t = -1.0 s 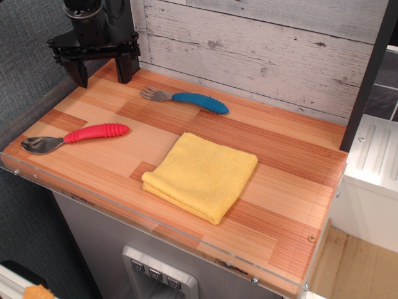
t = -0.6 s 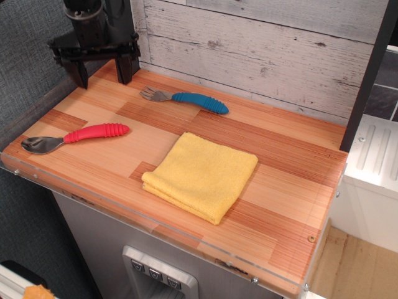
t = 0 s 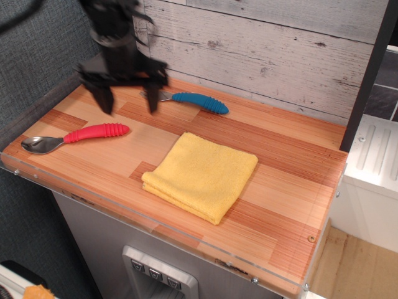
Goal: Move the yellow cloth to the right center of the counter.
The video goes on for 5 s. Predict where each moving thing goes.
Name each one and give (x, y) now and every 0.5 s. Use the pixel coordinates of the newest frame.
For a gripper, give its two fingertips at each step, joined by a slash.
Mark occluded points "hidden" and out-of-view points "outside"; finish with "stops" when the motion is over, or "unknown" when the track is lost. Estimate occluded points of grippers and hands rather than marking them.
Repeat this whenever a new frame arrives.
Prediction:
yellow cloth: (201, 176) (201, 176) (201, 176) (202, 176) (207, 181) (254, 180) (285, 173) (294, 167) (295, 166) (289, 175) (287, 177)
black robot gripper: (109, 115)/(153, 113) (175, 146)/(194, 150) (195, 162)/(202, 163) (200, 175)/(207, 176) (201, 176)/(210, 176) (246, 180)/(252, 176) (276, 176)/(280, 171) (283, 172)/(287, 166) (284, 171)/(287, 166) (276, 178)/(279, 172) (274, 161)/(279, 155)

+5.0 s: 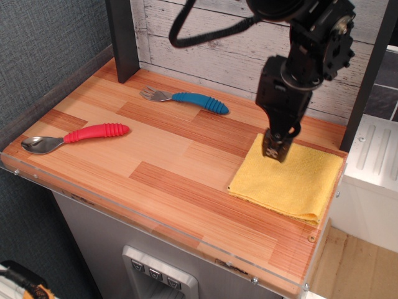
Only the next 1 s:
black robot gripper: (274, 161)/(279, 155) (260, 153)/(276, 136) (203, 149)/(246, 127)

